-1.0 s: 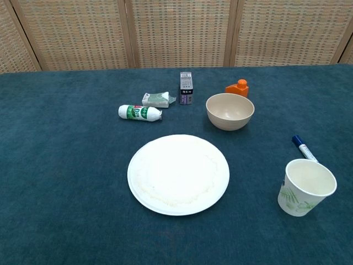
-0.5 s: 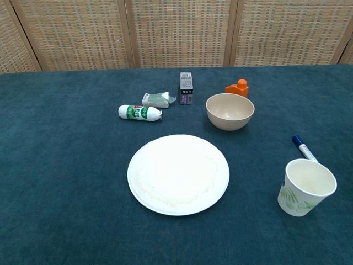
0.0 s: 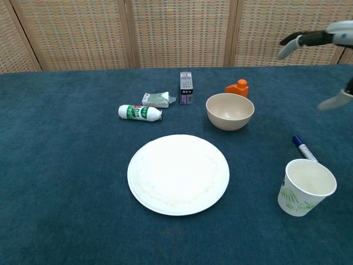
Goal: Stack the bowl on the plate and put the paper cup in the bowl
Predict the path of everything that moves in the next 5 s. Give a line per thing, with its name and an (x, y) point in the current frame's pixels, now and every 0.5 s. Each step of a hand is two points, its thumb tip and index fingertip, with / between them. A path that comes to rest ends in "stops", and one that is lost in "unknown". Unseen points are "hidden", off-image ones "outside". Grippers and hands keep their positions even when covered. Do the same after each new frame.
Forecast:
beige bowl: (230, 112) (230, 112) (230, 112) (228, 112) (212, 98) (176, 104) (161, 145) (173, 158) (182, 158) stops
right robot hand: (319, 108)/(279, 58) (254, 125)/(225, 90) (241, 134)/(225, 113) (230, 128)/(229, 119) (222, 113)/(222, 105) (195, 125)/(195, 115) (183, 162)/(181, 156) (195, 174)/(192, 168) (219, 172)/(170, 137) (280, 164)/(220, 121) (352, 184)/(296, 146)

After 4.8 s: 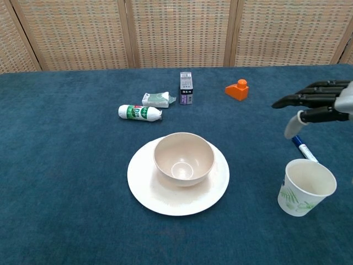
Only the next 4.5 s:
white paper cup with leaf print: (306, 187) (306, 187) (306, 187) (305, 183) (298, 164) (237, 133) (195, 131) (187, 144) (189, 151) (182, 153)
right robot hand: (352, 177)/(287, 137) (352, 195)/(309, 160) (348, 208)/(318, 179) (332, 206)/(315, 188) (315, 187)/(316, 178) (251, 150)/(251, 140) (208, 144)/(207, 136) (198, 154)/(197, 148) (202, 161)/(200, 156) (210, 169)/(184, 151)

